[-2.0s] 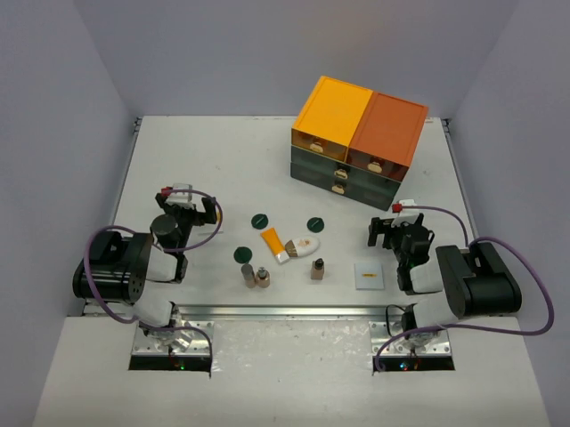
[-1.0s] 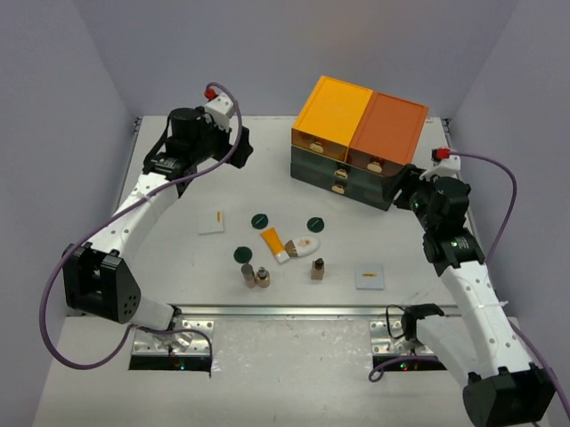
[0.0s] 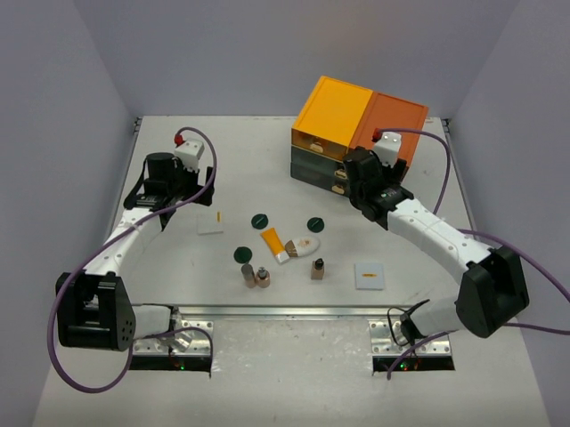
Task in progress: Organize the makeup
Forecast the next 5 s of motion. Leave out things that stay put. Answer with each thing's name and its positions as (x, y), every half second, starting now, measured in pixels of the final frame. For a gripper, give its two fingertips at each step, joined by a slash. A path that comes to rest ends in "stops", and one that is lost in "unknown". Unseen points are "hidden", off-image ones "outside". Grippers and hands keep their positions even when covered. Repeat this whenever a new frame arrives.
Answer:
clear small drawer with gold handle: (380, 156) (380, 156) (380, 156) (371, 169) (361, 181) (355, 188) stops
dark green round powder puff: (242, 255) (242, 255) (242, 255) (242, 255) (242, 255) (242, 255) (242, 255) (242, 255) (243, 255) (245, 240) (240, 185)
robot's left gripper: (186, 181)/(214, 191) (187, 180)/(216, 191) (188, 182)/(216, 194) (189, 185)/(216, 196) (189, 185)/(217, 196) (190, 186)/(217, 197) (201, 195)/(221, 209) (236, 239)/(245, 261) (237, 244)/(245, 260) (244, 255)/(244, 255) (240, 187)/(240, 187)
robot's right gripper: (365, 168)/(389, 176) (368, 166)/(385, 172) (371, 163)/(381, 167) (360, 180)/(371, 182) (346, 197)/(357, 198) (344, 208)/(346, 208) (322, 216)/(347, 213) (314, 229)/(338, 221) (317, 230)/(340, 222) (318, 230)/(341, 221) (301, 230)/(321, 217)

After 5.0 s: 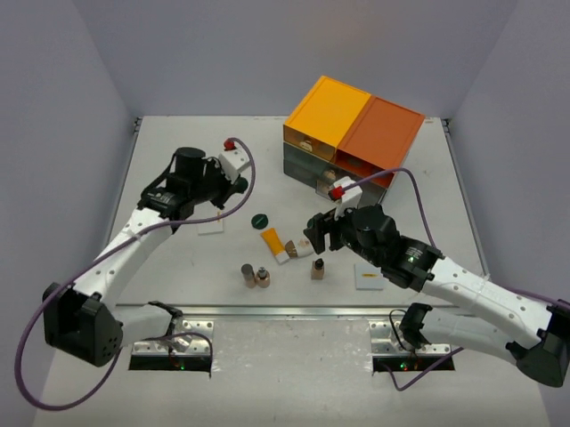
dark green round powder puff: (240, 185) (251, 192) (250, 198) (250, 197) (272, 186) (315, 172) (335, 176) (349, 182) (352, 186) stops
robot's left gripper: (240, 191)/(240, 191) (249, 197)/(249, 197) (249, 202)/(249, 202) (249, 202)/(249, 202) (240, 183)/(255, 215) (226, 186)/(248, 212) (222, 190)/(245, 213) (221, 189)/(244, 212) (235, 203)/(252, 223) (254, 209)/(267, 226) (259, 214)/(264, 220)
robot's right gripper: (304, 230)/(325, 218) (251, 210)/(263, 194) (249, 191)/(258, 183) (249, 196)/(254, 191) (262, 188)/(262, 188) (336, 160)/(336, 160) (347, 167)/(347, 167) (354, 177)/(361, 178) (346, 169)/(364, 169) (346, 174)/(363, 172) (345, 181)/(362, 178)

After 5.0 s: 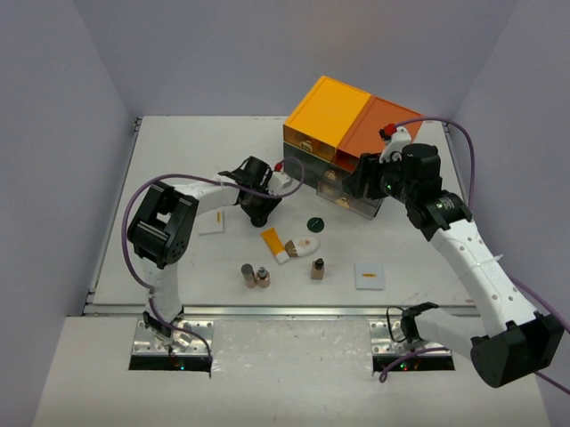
dark green round powder puff: (259, 221) (257, 215) (228, 163) (223, 170) (222, 176) (226, 179) (231, 182) (234, 186) (235, 186) (237, 189) (241, 189)
robot's left gripper: (259, 214)/(264, 220) (263, 218)/(263, 218) (237, 166)/(237, 166) (223, 165)/(223, 165) (223, 173)/(223, 173) (231, 178)/(231, 178) (236, 181)/(236, 181) (238, 184)/(238, 184) (239, 185)/(239, 185) (240, 187)/(240, 187) (233, 178)/(243, 191)
robot's right gripper: (345, 181)/(362, 178) (345, 181)/(362, 178) (336, 183)/(351, 179) (319, 185)/(329, 181) (281, 185)/(290, 181) (257, 188)/(263, 182) (242, 194)/(246, 187) (237, 194)/(239, 190) (236, 195)/(236, 195) stops

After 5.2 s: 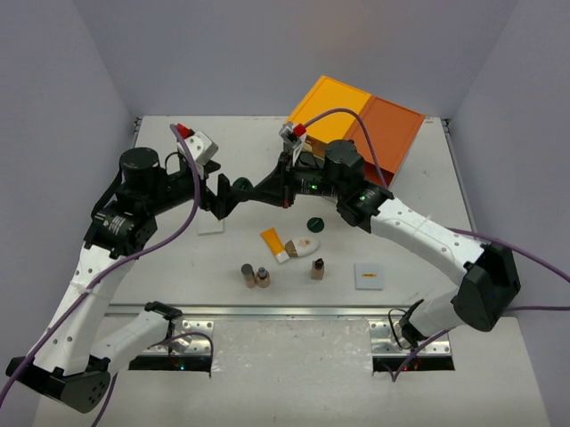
dark green round powder puff: (242, 189) (322, 162) (349, 178) (343, 189) hidden (340, 189) (340, 190) (342, 190) stops
robot's left gripper: (225, 167)/(248, 194) (213, 172)/(240, 195) (208, 176)/(235, 199) (208, 177)/(235, 200) (208, 179)/(235, 201) (195, 182)/(225, 201) (193, 184)/(223, 203) (195, 184)/(224, 204) stops
robot's right gripper: (248, 195)/(248, 195) (332, 162)/(332, 162) (350, 177)/(361, 176) (356, 173)/(376, 171) (290, 212)/(302, 201) (286, 224)/(309, 219) (293, 216)/(313, 221) (300, 215)/(319, 222) (291, 208)/(311, 210) (282, 210)/(304, 205) (286, 227)/(306, 214)

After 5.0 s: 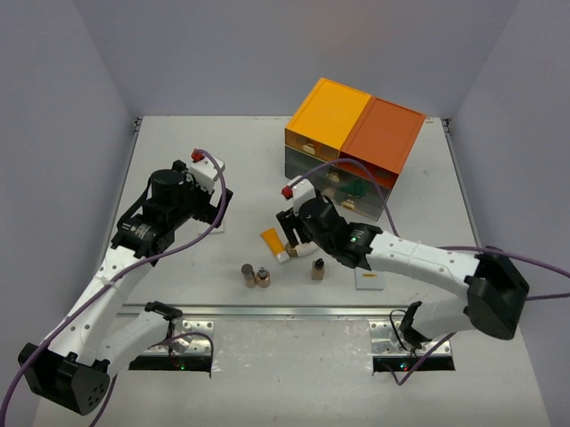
robot's left gripper: (199, 185)/(228, 205) (199, 186)/(228, 206) (199, 186)/(228, 206) (200, 186)/(228, 206) (200, 186)/(228, 206) (203, 186)/(230, 207) (206, 185)/(233, 206) (260, 190)/(277, 208) (293, 204)/(308, 217) (300, 217)/(317, 231) (304, 218)/(314, 227)
robot's right gripper: (286, 227)/(306, 214) (313, 247)/(332, 233) (322, 242)/(342, 230) (334, 246)/(351, 241) (332, 225)/(348, 221) (335, 217)/(351, 214) (334, 222)/(350, 220) (338, 226)/(354, 225) (338, 232)/(354, 230) stops

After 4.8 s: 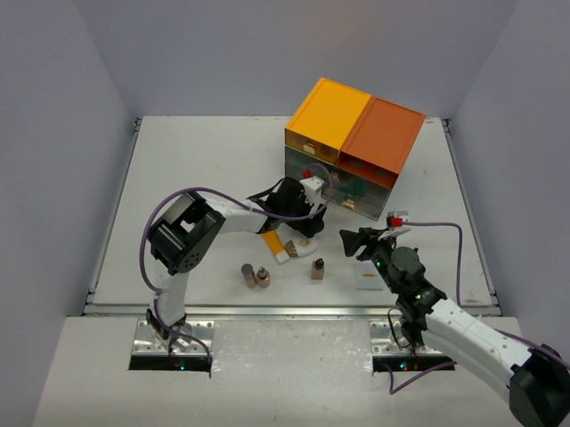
dark green round powder puff: (315, 224) (313, 222) (310, 221) (293, 212) (282, 191) (289, 147) (345, 183) hidden (340, 184) (340, 184) (343, 179)
robot's left gripper: (302, 216)/(319, 230) (309, 222)/(310, 223) (310, 222)/(310, 222) (291, 212)/(291, 212) (274, 195)/(274, 195) (293, 141)/(293, 141) (341, 178)/(341, 178) (340, 156)/(356, 179) (256, 137)/(281, 158) (179, 189)/(209, 203) (177, 197)/(207, 211)
robot's right gripper: (342, 231)/(358, 229) (342, 232)/(359, 230) (344, 232)/(360, 230) (344, 233)/(361, 231) (343, 241)/(360, 238) (342, 244)/(359, 240) (344, 245)/(360, 241) (345, 242)/(362, 239) (346, 231)/(361, 229) (346, 214)/(360, 216) (355, 197)/(370, 201)

